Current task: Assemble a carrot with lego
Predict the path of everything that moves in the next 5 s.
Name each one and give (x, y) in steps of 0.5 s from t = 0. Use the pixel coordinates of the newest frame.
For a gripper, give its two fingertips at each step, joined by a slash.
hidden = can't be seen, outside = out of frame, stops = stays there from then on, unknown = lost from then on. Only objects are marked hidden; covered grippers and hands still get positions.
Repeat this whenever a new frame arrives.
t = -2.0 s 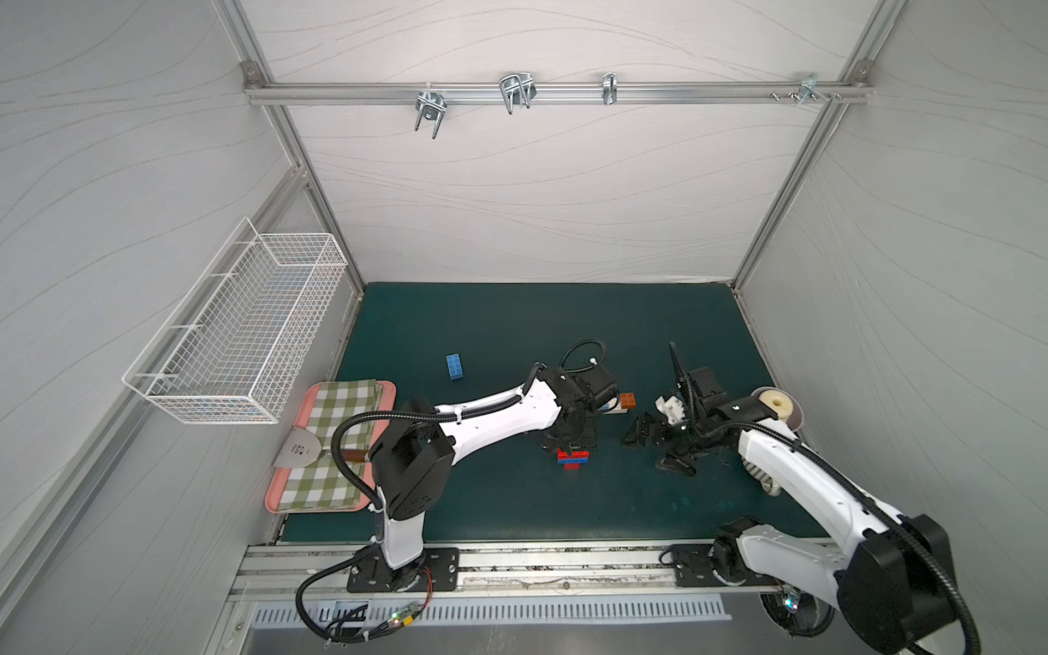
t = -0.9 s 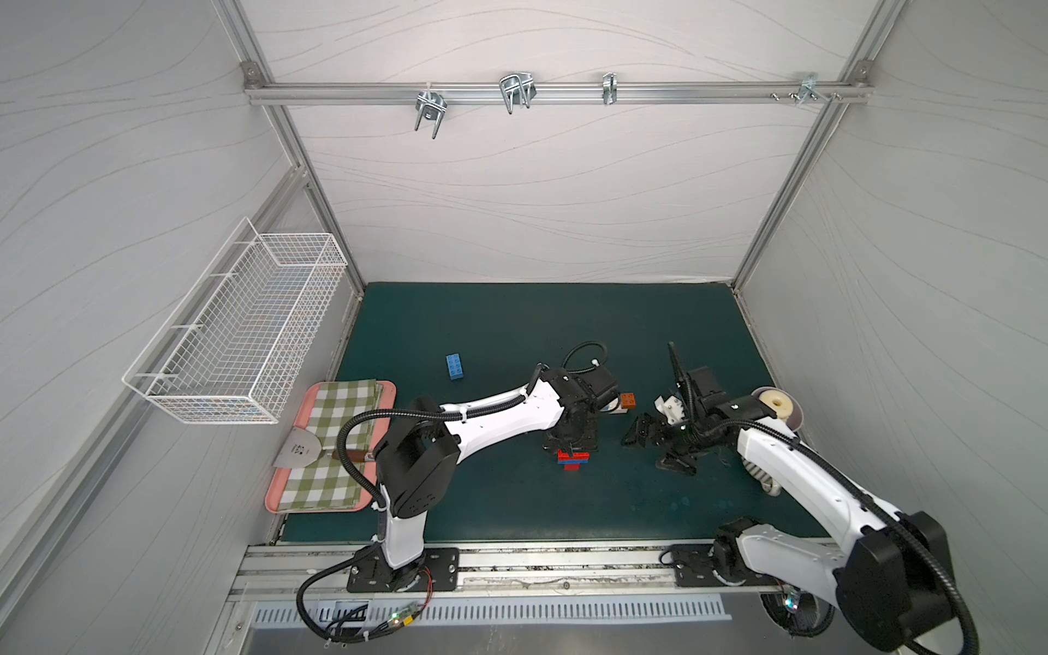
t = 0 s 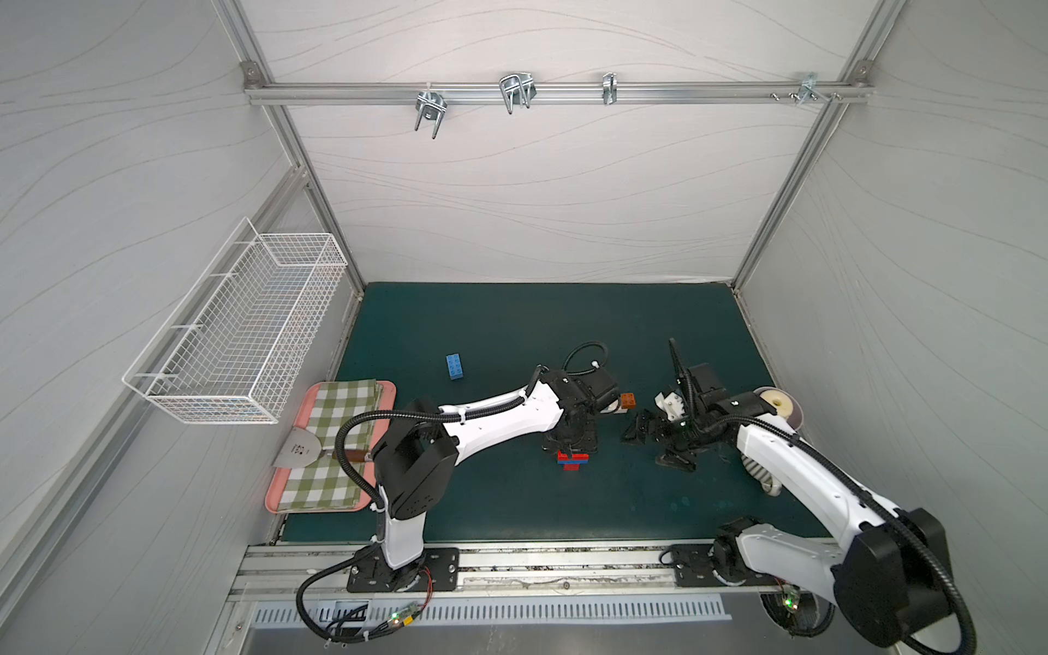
light blue lego brick: (454, 367) (454, 367) (454, 367) hidden (454, 367) (456, 368) (469, 374) (482, 380) (493, 385) stops
left gripper: (571, 447)/(571, 457) (567, 447)/(567, 457) (557, 424)/(557, 439) (490, 379)/(491, 392) (456, 353)/(457, 366) (455, 352)/(457, 365) (472, 358)/(471, 371) (489, 365)/(486, 378) (501, 370)/(496, 383) (493, 368)/(488, 382) (497, 376)/(491, 387)

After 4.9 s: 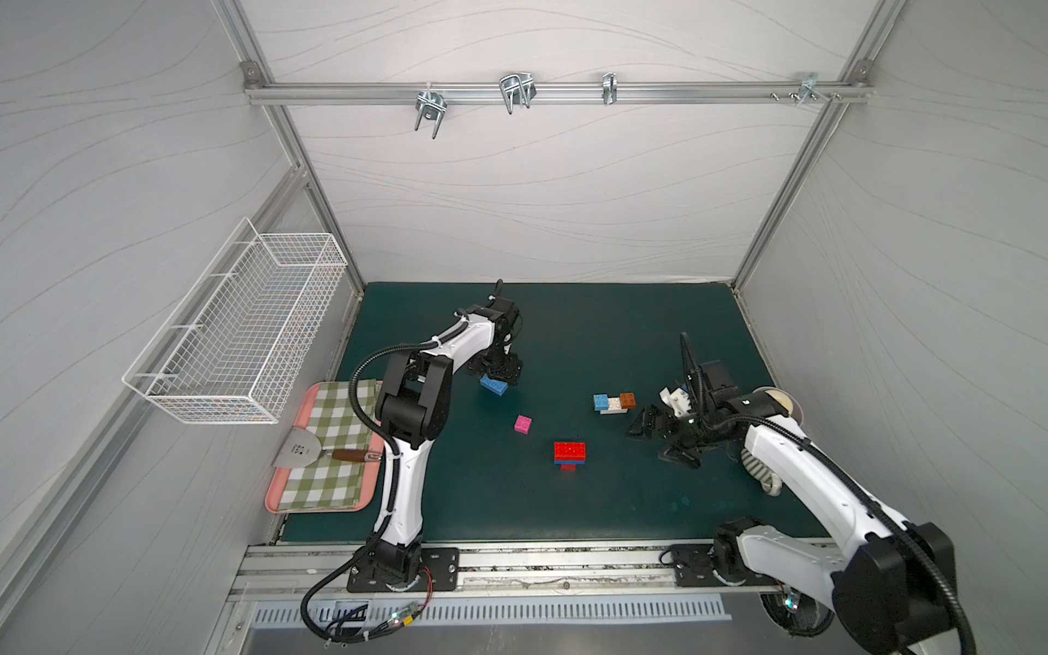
light blue lego brick: (493, 385) (495, 385) (495, 386) (529, 391) (554, 425) (567, 448) stops
left gripper: (498, 375)/(491, 386) (496, 378)/(491, 390) (496, 380)/(493, 390) (529, 386)/(527, 396) (554, 419)/(552, 429) (567, 441)/(567, 451) stops

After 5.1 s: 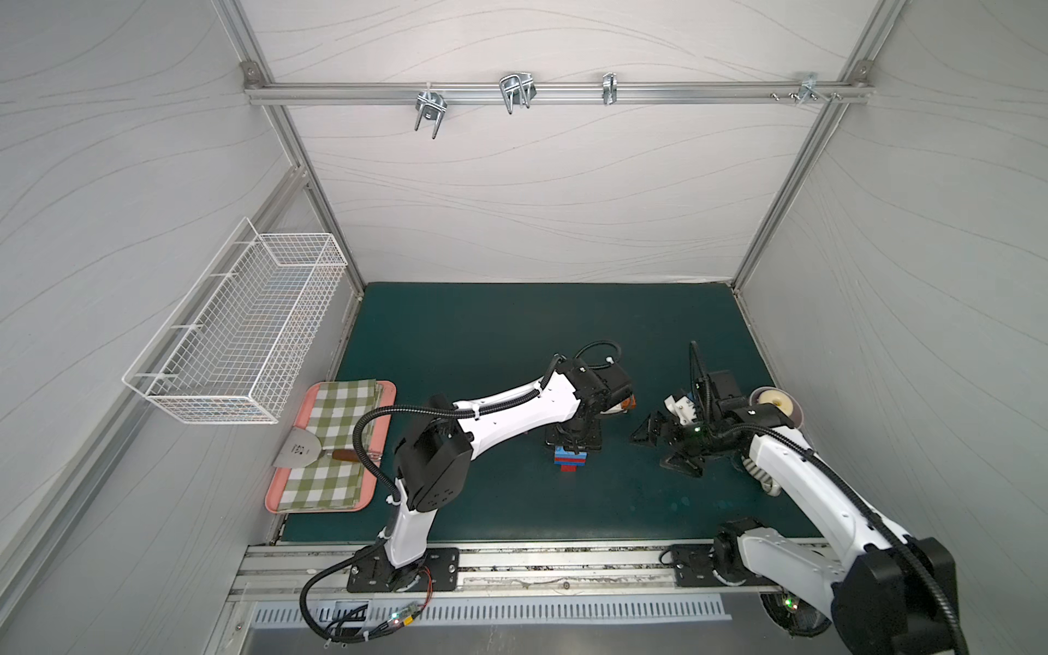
left gripper: (571, 445)/(570, 455) (571, 444)/(570, 454) (571, 444)/(570, 454) (571, 440)/(569, 451) (569, 431)/(567, 444) (524, 408)/(521, 421) (524, 411)/(519, 424) (522, 414)/(518, 427) stops

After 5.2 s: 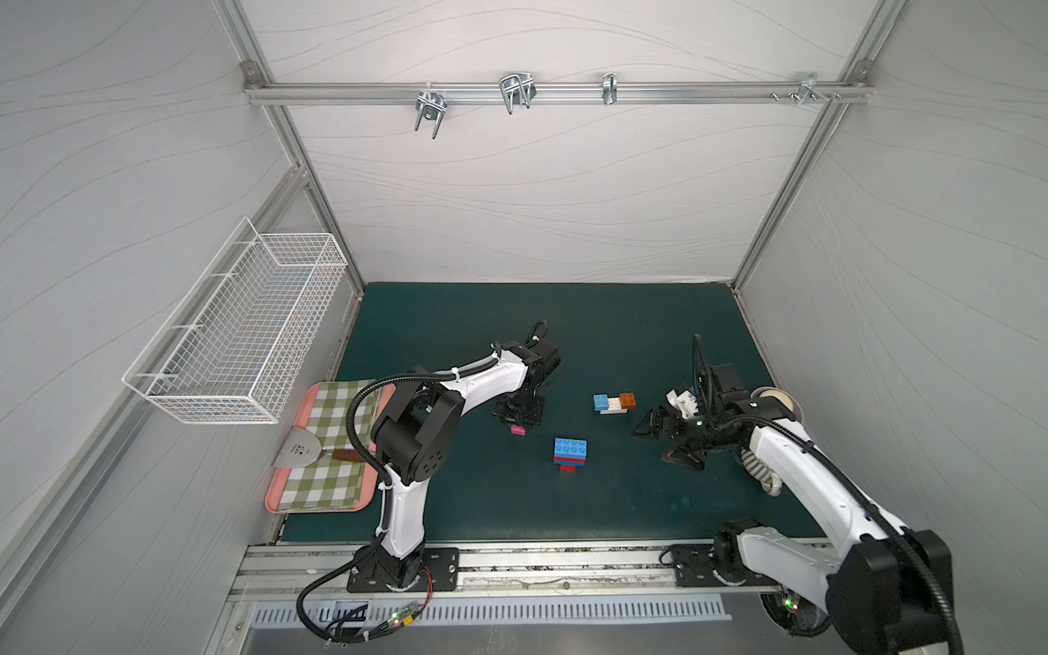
small pink lego brick: (518, 427) (542, 396) (569, 422) (573, 437) stops
left gripper: (519, 422)/(516, 432) (542, 391)/(540, 401) (569, 417)/(567, 427) (573, 431)/(572, 441) (571, 436)/(571, 446) (570, 439)/(570, 449) (570, 439)/(570, 449) (570, 439)/(570, 449) (571, 440)/(570, 450) (573, 440)/(570, 450) (569, 429)/(566, 441)

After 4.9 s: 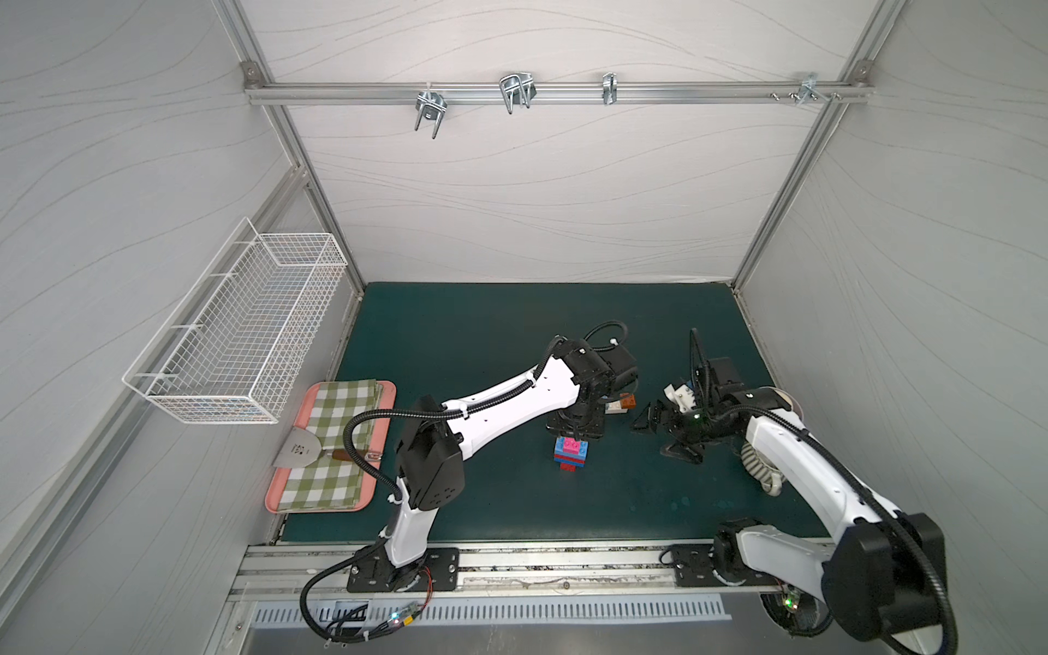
blue, white and orange lego stack: (614, 403) (614, 403) (614, 403) (617, 413) (619, 432) stops
left gripper: (573, 432)/(570, 444) (553, 418)/(552, 431) (526, 421)/(525, 435) (518, 424)/(516, 437) (514, 427)/(513, 440) (511, 431)/(509, 443) (499, 437)/(498, 448) (488, 439)/(490, 451) stops
right gripper: (632, 427)/(661, 452) (624, 386)/(658, 404) (612, 393)/(649, 397) (615, 405)/(651, 405) (622, 421)/(660, 428) (623, 430)/(656, 436) (612, 433)/(637, 432) (605, 440)/(628, 434) stops

